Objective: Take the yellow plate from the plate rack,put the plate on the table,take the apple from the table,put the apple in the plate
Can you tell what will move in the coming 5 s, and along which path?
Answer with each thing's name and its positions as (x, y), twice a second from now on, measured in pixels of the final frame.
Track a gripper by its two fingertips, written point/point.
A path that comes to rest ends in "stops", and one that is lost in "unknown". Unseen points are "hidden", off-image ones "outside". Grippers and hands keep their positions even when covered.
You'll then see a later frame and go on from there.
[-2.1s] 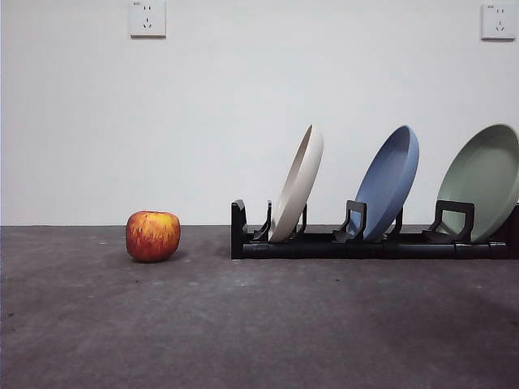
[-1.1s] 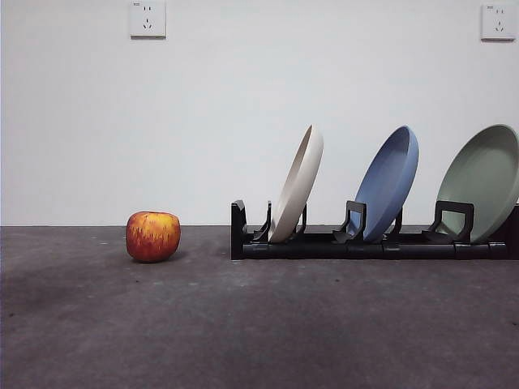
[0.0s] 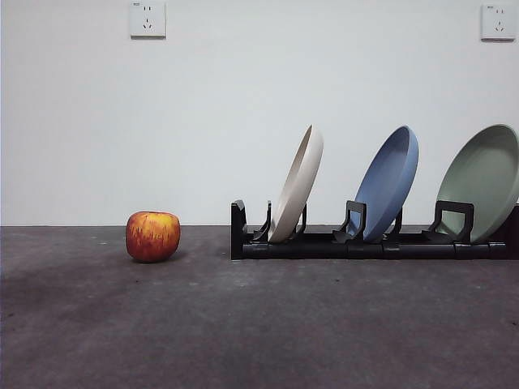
cream plate: (297, 185) (297, 185) (297, 185) (297, 185) (297, 185) (297, 185) (297, 184) (293, 162) (278, 76) (223, 54) (253, 76)
left gripper: outside outside outside (294, 22)/(252, 76) (321, 102)/(277, 132) (326, 142)/(285, 156) (317, 147)/(301, 152) (313, 128)/(306, 129) (302, 32)/(294, 32) (248, 6)/(241, 6) (269, 41)/(263, 33)

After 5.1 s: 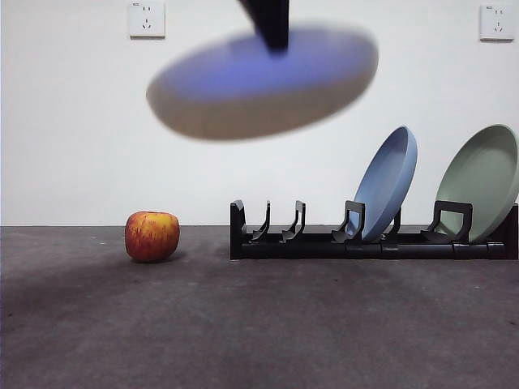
cream plate: (264, 83) (256, 214) (253, 269) (255, 286) (258, 297) stops
left gripper: (278, 52)/(272, 42) (273, 216)/(268, 201) (271, 286)/(266, 269) (274, 314)/(268, 296) (273, 347)/(263, 307) (298, 347)/(272, 281) outside outside outside outside outside
right gripper: outside outside outside outside outside outside outside outside outside (225, 3)/(282, 21) (147, 91)/(206, 123)

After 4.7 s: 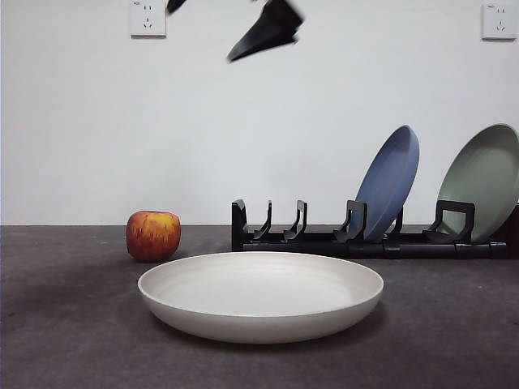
red and yellow apple: (152, 236) (152, 236) (152, 236) (152, 236) (152, 236) (152, 236) (148, 237) (148, 157) (159, 104) hidden (278, 0)
right gripper: (169, 12)/(229, 59) (128, 159)/(187, 178) (118, 198)/(180, 213) (124, 210)/(186, 222) (125, 218)/(190, 230) (126, 217)/(186, 230) (128, 220)/(174, 231) (128, 139)/(174, 153) (139, 84)/(186, 102) outside outside

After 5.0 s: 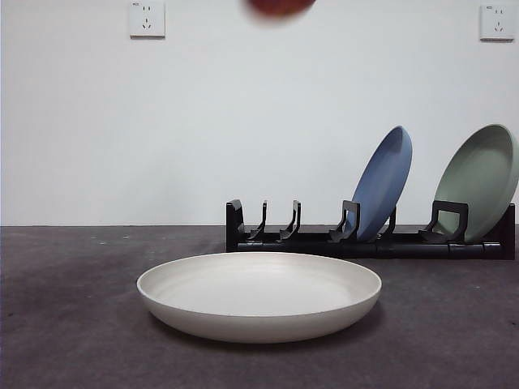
red and yellow apple: (278, 0) (261, 247) (260, 263) (262, 267) (267, 266) stops
right gripper: outside (238, 226)/(295, 229) (237, 241)/(295, 243) (239, 186)/(313, 201) outside outside (478, 29)/(517, 36) (483, 33)/(517, 40) (483, 33)/(517, 41) (484, 34)/(517, 41) (492, 31)/(517, 38)

